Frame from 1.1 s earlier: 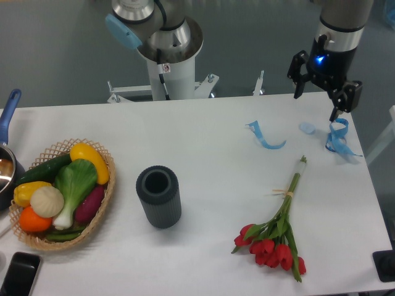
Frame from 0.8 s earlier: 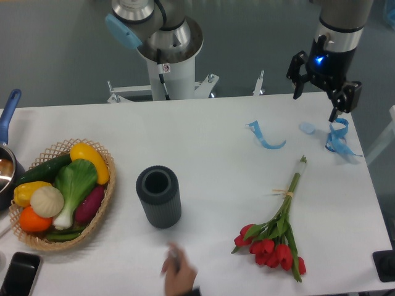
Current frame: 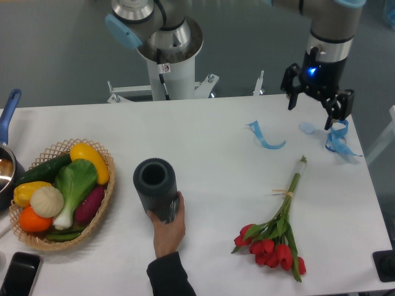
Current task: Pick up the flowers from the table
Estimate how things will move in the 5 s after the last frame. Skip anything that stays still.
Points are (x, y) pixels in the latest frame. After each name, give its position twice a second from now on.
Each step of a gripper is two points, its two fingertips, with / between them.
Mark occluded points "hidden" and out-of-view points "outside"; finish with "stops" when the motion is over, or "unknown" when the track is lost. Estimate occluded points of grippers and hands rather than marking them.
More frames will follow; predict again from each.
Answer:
red tulip bouquet: (276, 233) (276, 233) (276, 233) (276, 233) (276, 233) (276, 233) (276, 233) (275, 232) (279, 235) (285, 224) (291, 214)
gripper: (326, 127)/(293, 109) (317, 144)/(282, 128) (316, 173)/(280, 162) (320, 197)/(285, 185) (306, 214)/(273, 200) (298, 224)/(266, 209) (297, 229)/(265, 215) (291, 228)/(269, 219) (285, 227)/(277, 223) (292, 223)/(287, 221) (297, 203)/(289, 201)

